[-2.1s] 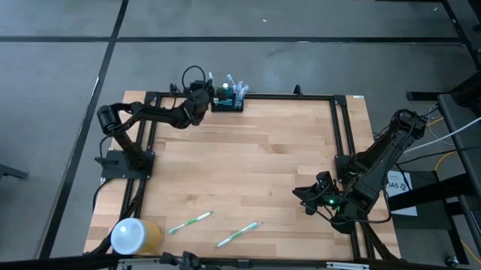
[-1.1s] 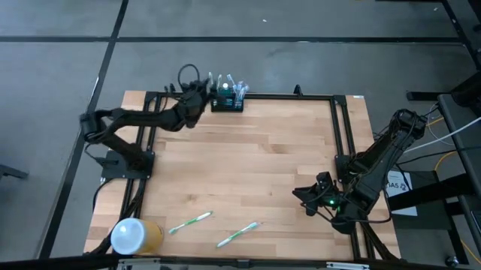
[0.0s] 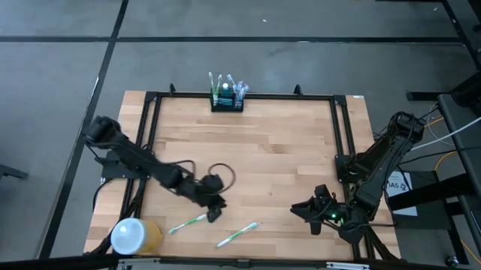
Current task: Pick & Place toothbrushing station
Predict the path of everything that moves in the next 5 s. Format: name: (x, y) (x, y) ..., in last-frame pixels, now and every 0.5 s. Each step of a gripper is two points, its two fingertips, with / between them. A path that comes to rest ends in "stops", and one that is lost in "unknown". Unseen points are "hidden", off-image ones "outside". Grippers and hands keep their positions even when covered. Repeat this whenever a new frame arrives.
green and white toothbrush: (238, 235) (238, 235) (239, 232) (240, 230) (243, 218) (249, 166) (228, 122) (226, 102) (224, 96) (222, 91) (220, 87)
robot's left gripper: (225, 202)/(226, 206) (243, 214)/(244, 219) (253, 215)/(255, 221) (256, 222)/(257, 229) (260, 212)/(260, 213) (267, 150)/(267, 150) (240, 99)/(240, 99) (238, 81)/(238, 81) (220, 64)/(220, 64) (222, 65)/(222, 65) (225, 76)/(226, 76)
robot's right gripper: (291, 209)/(292, 206) (291, 211)/(292, 208) (298, 220)/(298, 217) (302, 223)/(302, 220) (303, 221)/(304, 217) (306, 202)/(307, 199) (313, 194)/(312, 191) (308, 185)/(307, 182) (304, 183)/(303, 179) (303, 179)/(302, 176) (301, 180)/(301, 176)

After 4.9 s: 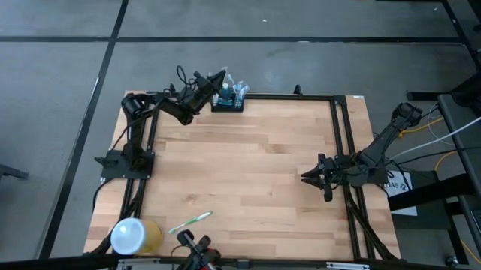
green and white toothbrush: (191, 222) (191, 222) (191, 222) (191, 222) (191, 222) (191, 222) (191, 222) (191, 222) (191, 221) (212, 209) (233, 197)
robot's left gripper: (226, 72)/(226, 72) (218, 83)/(218, 83) (211, 89)/(214, 91) (218, 143)/(220, 148) (194, 197)/(195, 201) (203, 213)/(206, 218) (202, 211)/(206, 216) (204, 214)/(207, 218) (204, 215)/(207, 218) (235, 198)/(235, 198) (242, 161)/(243, 161)
robot's right gripper: (302, 179)/(301, 176) (301, 179)/(301, 175) (301, 181)/(301, 178) (301, 183)/(301, 180) (302, 185)/(302, 182) (303, 187)/(303, 185) (305, 188)/(304, 186) stops

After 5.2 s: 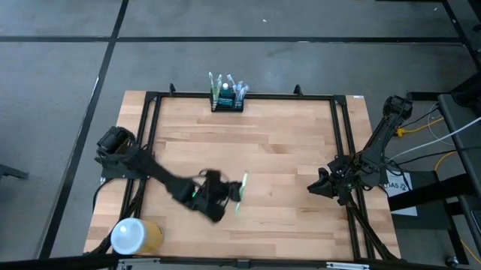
green and white toothbrush: (241, 193) (247, 201) (252, 207) (252, 207) (252, 207) (252, 207) (252, 207) hidden hidden hidden (231, 97)
robot's left gripper: (239, 181)/(243, 182) (229, 214)/(235, 217) (234, 218)/(237, 224) (247, 199)/(242, 206) (246, 218)/(238, 221) (248, 218)/(240, 221) (247, 223)/(239, 225) (247, 222)/(247, 223) (279, 200)/(279, 200) (289, 144)/(289, 144) (244, 93)/(244, 93)
robot's right gripper: (309, 191)/(307, 189) (309, 191)/(308, 189) (309, 189)/(307, 187) (308, 187)/(307, 185) (307, 183)/(306, 181) (307, 184)/(306, 182) (307, 178)/(306, 176) stops

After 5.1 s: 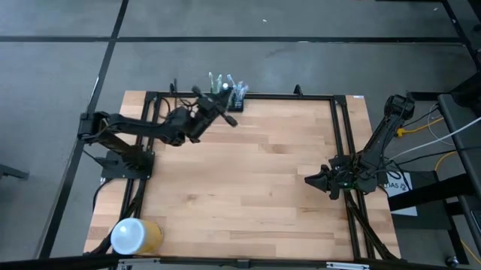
green and white toothbrush: (231, 97) (220, 92) (212, 86) (213, 85) (216, 90) stops
robot's left gripper: (234, 88)/(234, 88) (212, 76)/(212, 76) (212, 70)/(212, 70) (210, 69)/(210, 69) (217, 78)/(217, 78) (213, 88)/(214, 88) (225, 95)/(227, 98) (213, 105)/(213, 109) (205, 127)/(205, 129) (202, 128)/(203, 130) (201, 129)/(202, 131)
robot's right gripper: (305, 181)/(305, 179) (305, 181)/(305, 179) (305, 181)/(305, 179) (305, 180)/(304, 179) (305, 180)/(304, 179) (305, 180)/(304, 179) (308, 183)/(307, 181) (325, 148)/(324, 144) (309, 165)/(309, 161) (304, 169)/(304, 166) (304, 169)/(304, 166)

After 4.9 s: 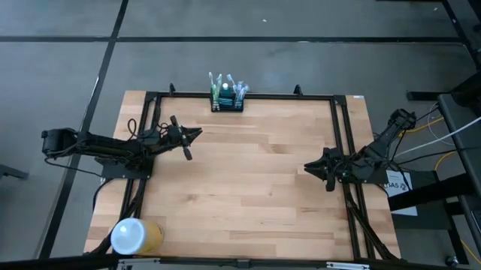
robot's left gripper: (202, 129)/(203, 131) (189, 124)/(190, 125) (187, 129)/(187, 131) (188, 135)/(188, 136) (191, 142)/(192, 144) (191, 142)/(191, 144) (190, 141)/(191, 143) (190, 140)/(191, 142) (191, 153)/(191, 155) stops
robot's right gripper: (304, 169)/(304, 166) (302, 157)/(303, 155) (308, 130)/(309, 130) (316, 117)/(317, 117) (314, 118)/(316, 118) (306, 128)/(308, 126) (299, 164)/(298, 160) (300, 168)/(299, 164) stops

